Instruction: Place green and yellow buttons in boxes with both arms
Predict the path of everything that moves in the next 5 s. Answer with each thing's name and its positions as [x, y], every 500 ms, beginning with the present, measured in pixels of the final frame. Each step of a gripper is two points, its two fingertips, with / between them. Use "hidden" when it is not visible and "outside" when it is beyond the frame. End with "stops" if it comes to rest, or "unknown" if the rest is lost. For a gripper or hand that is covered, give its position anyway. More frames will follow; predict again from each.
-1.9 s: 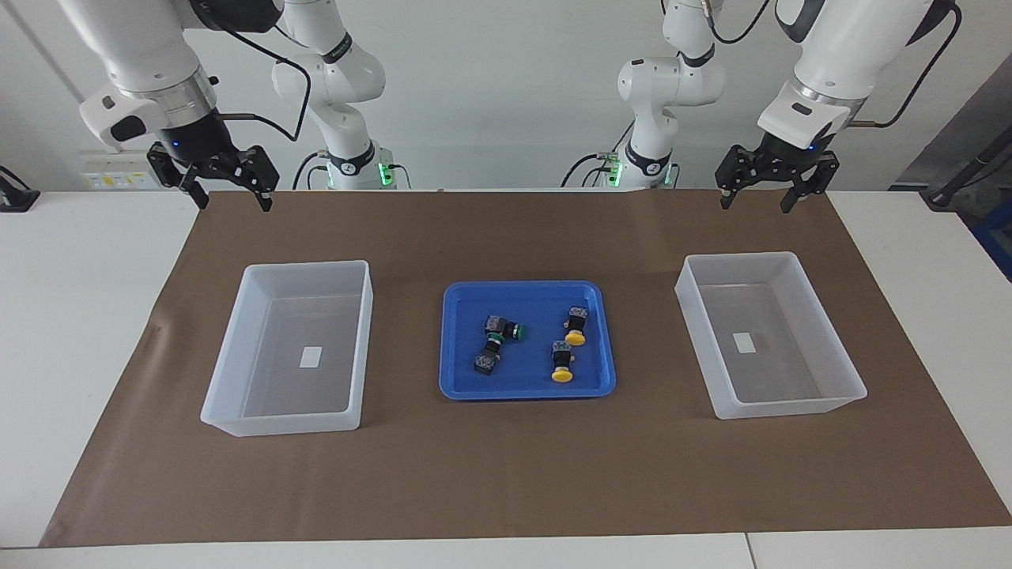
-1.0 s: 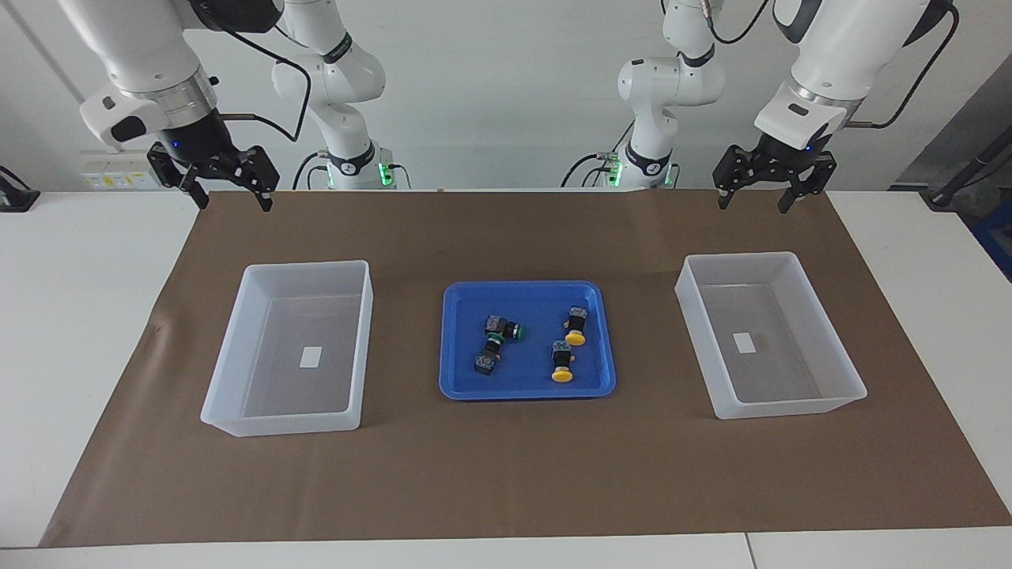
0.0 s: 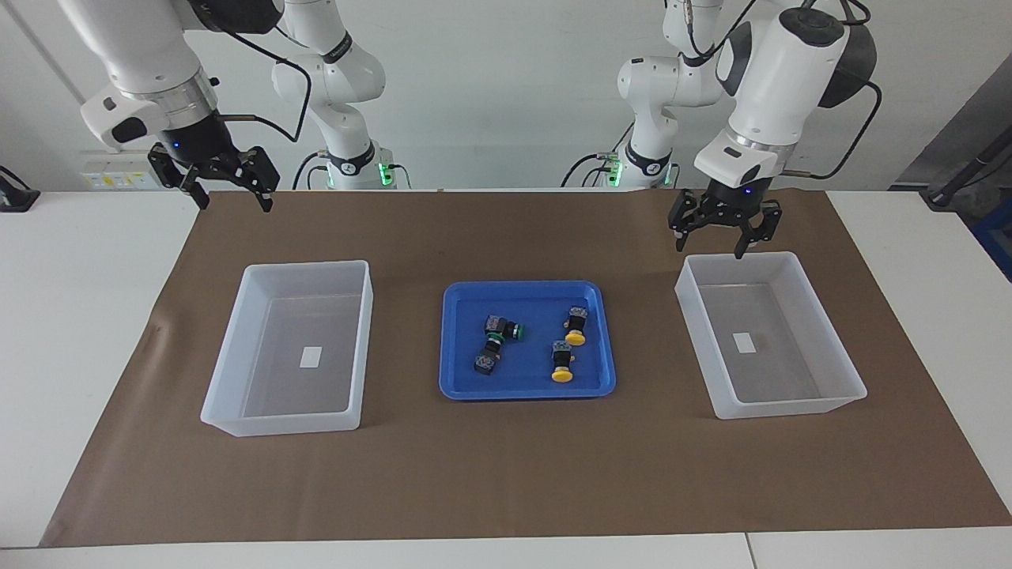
yellow push button: [576, 326] [576, 326] [576, 326] [576, 326] [574, 326] [577, 324] [626, 318] [700, 321] [758, 329] [767, 349] [766, 368]
robot's left gripper: [683, 248]/[737, 254] [609, 280]/[657, 288] [575, 300]/[619, 310] [550, 314]/[592, 323] [544, 324]/[584, 334] [556, 332]/[572, 335] [620, 321]/[637, 322] [688, 328]/[705, 328] [751, 335]/[768, 335] [764, 352]/[780, 352] [756, 379]/[772, 379]
robot's right gripper: [207, 205]/[266, 207] [207, 205]/[266, 208] [208, 205]/[267, 208] [208, 205]/[267, 208] [209, 205]/[267, 208] [209, 205]/[267, 208] [227, 210]/[284, 216] [319, 247]/[370, 258] [416, 309]/[462, 321] [459, 328]/[501, 341] [469, 345]/[510, 357]

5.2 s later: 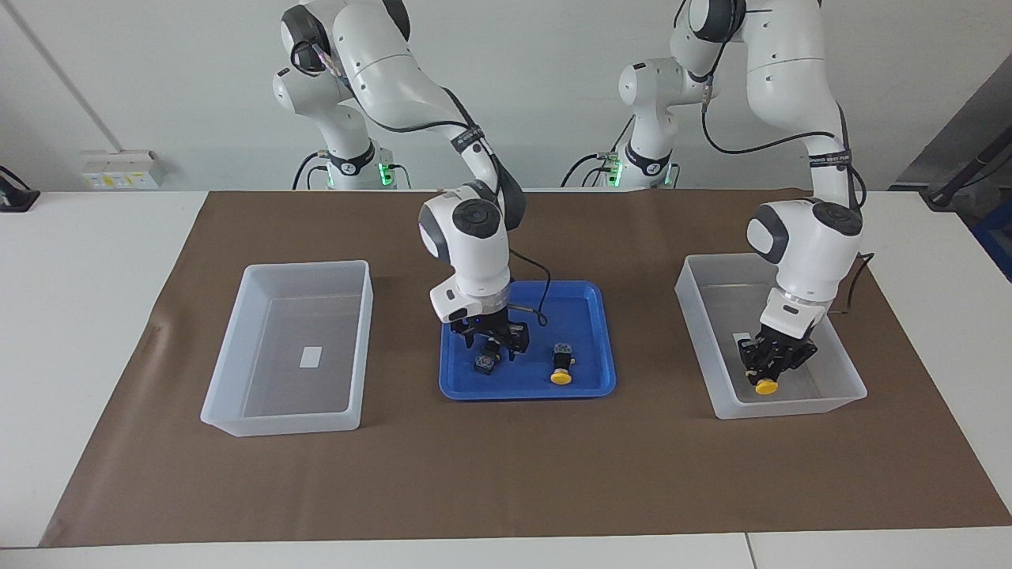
yellow push button: [561, 364] [561, 364] [561, 364] [561, 364] [561, 364] [561, 364] [561, 364] [579, 363] [671, 359] [769, 352] [787, 358]
green push button: [489, 356] [486, 355] [462, 345] [337, 325] [282, 359] [291, 381] [299, 387] stops
robot's left gripper: [755, 383]/[771, 383] [753, 387]/[787, 386] [762, 348]/[812, 348] [659, 335]/[709, 339] [566, 333]/[611, 340] [539, 349]/[581, 357] [544, 355]/[580, 363] [557, 362]/[578, 366] [665, 350]/[689, 352] [763, 347]/[785, 346] [778, 352]/[800, 350]
robot's right gripper: [471, 346]/[511, 358] [483, 353]/[501, 359] [460, 338]/[479, 344] [332, 318]/[355, 321] [277, 355]/[299, 355] [287, 378]/[308, 379] [277, 379]/[320, 381] [294, 343]/[345, 341] [384, 331]/[433, 319] [451, 328]/[494, 310] [475, 337]/[510, 313]

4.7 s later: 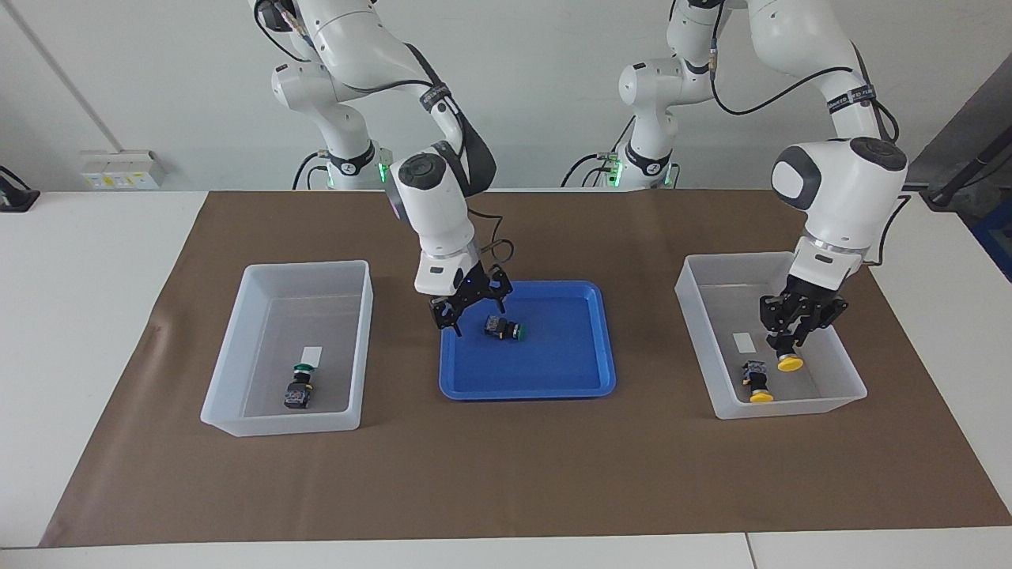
yellow push button: [786, 349] [787, 362] [787, 377] [784, 383] stops
green push button: [504, 329] [504, 329] [504, 329] [504, 329] [504, 325] [435, 329] [355, 332] [315, 330] [321, 331] stops
robot's left gripper: [775, 345]/[797, 344] [779, 359]/[799, 358] [780, 377]/[800, 376] [774, 379]/[820, 378] [750, 318]/[799, 322] [711, 262]/[763, 267] [735, 229]/[793, 233] [739, 211]/[796, 216] [744, 202]/[800, 206] [744, 190]/[800, 195] [739, 193]/[795, 198]
robot's right gripper: [459, 334]/[499, 313] [478, 338]/[511, 312] [481, 337]/[510, 310] [487, 343]/[513, 318] [495, 336]/[509, 324] [448, 330]/[467, 320] [330, 341]/[353, 334] [300, 328]/[322, 321] [310, 334]/[329, 328] [297, 336]/[337, 324] [268, 334]/[318, 326]

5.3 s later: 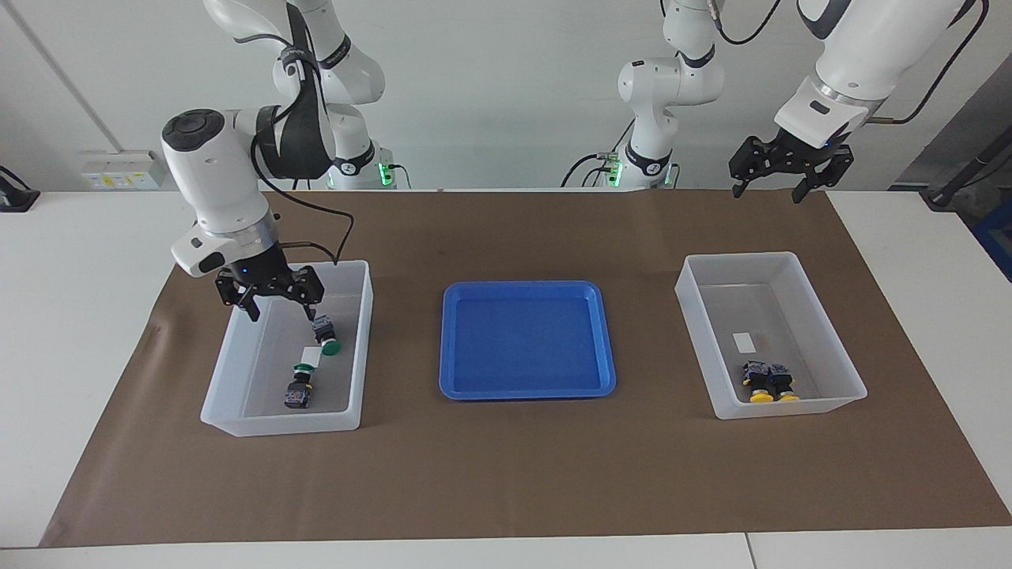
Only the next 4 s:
robot's right gripper: [258, 317]/[310, 317] [243, 272]/[299, 275] [197, 224]/[255, 230] [182, 199]/[243, 202] [189, 203]/[251, 203] [189, 203]/[250, 203] [191, 204]/[251, 205] [199, 207]/[258, 207] [200, 207]/[259, 207]

